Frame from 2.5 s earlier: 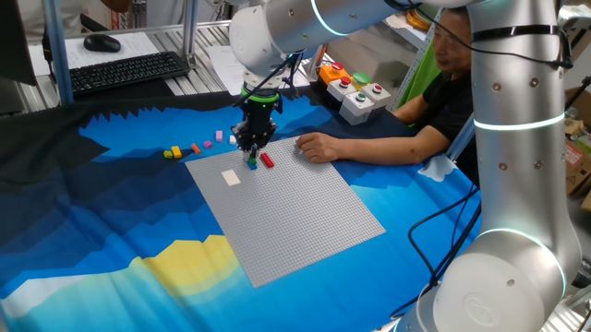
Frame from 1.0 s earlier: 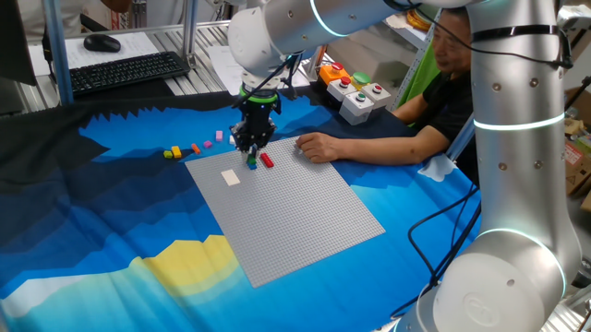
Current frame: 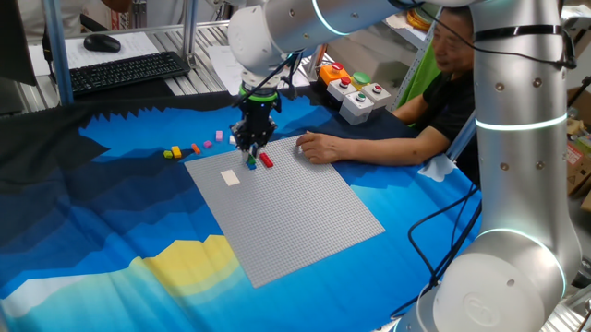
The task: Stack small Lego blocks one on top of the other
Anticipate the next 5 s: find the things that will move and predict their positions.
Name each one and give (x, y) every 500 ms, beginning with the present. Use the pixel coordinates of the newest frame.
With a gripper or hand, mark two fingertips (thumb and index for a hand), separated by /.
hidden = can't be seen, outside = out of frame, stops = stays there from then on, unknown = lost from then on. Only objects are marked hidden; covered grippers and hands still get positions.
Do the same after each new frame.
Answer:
human hand: (301, 150)/(296, 145) (299, 147)/(293, 143) (299, 147)/(293, 143) (299, 147)/(293, 143) (299, 147)/(292, 143) (299, 147)/(292, 143) (292, 141)/(285, 135) (271, 129)/(264, 122) (277, 122)/(273, 114) (281, 114)/(278, 107) (287, 105)/(283, 97)
gripper: (246, 159)/(253, 157) (249, 157)/(255, 155) (252, 156)/(252, 156) (250, 159)/(250, 159) (249, 153)/(249, 153) (241, 143)/(247, 142) (238, 142)/(244, 141) (236, 141)/(242, 140) (237, 140)/(243, 140) (234, 141)/(248, 140) (236, 141)/(249, 139)

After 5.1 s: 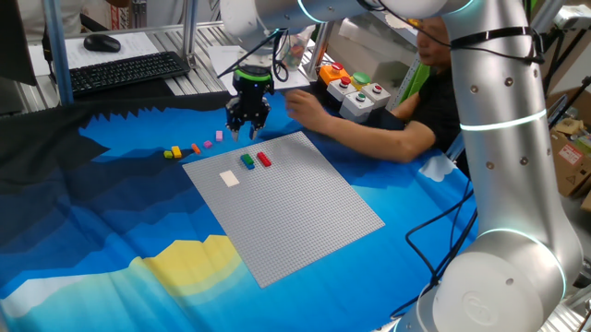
human hand: (288, 103)/(284, 95) (285, 133)/(280, 127) (281, 163)/(275, 158) (277, 181)/(271, 177) (280, 174)/(273, 170) (302, 145)/(297, 140) (304, 144)/(297, 138) (304, 144)/(296, 138) (304, 144)/(296, 138) (304, 144)/(297, 138) (323, 111)/(320, 95)
gripper: (236, 141)/(249, 139) (237, 141)/(250, 140) (239, 144)/(252, 143) (243, 150)/(257, 149) (248, 157)/(262, 156) (249, 169)/(264, 168) (248, 174)/(262, 172) (249, 178)/(262, 175) (249, 180)/(262, 177) (250, 180)/(261, 177) (254, 177)/(258, 176)

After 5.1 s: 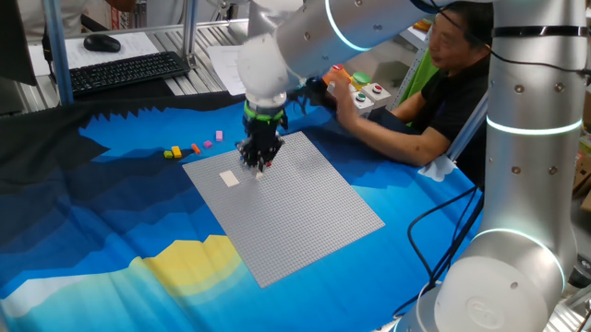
small white Lego brick: (259, 174) (256, 164) (254, 160) stops
human hand: (332, 95)/(331, 74) (312, 122)/(304, 114) (306, 131)/(297, 128) (303, 136)/(295, 134) (303, 136)/(295, 136) (303, 136)/(294, 136) (303, 136)/(294, 136) (303, 135)/(294, 128) (304, 129)/(294, 128) (306, 125)/(292, 135) (306, 125)/(294, 130)
gripper: (254, 174)/(259, 173) (251, 161)/(255, 160) stops

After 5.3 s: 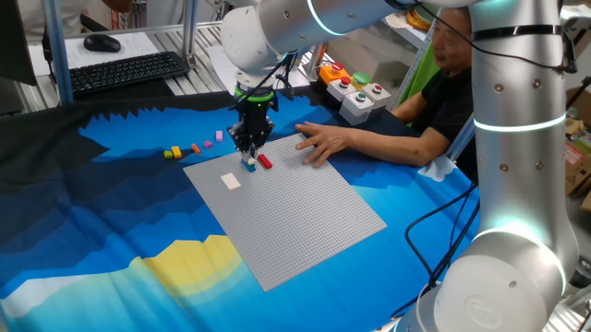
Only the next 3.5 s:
human hand: (306, 125)/(295, 127) (306, 125)/(295, 127) (306, 125)/(295, 127) (306, 127)/(294, 138) (306, 127)/(294, 141) (306, 128)/(295, 137) (306, 128)/(296, 131) (306, 129)/(298, 125)

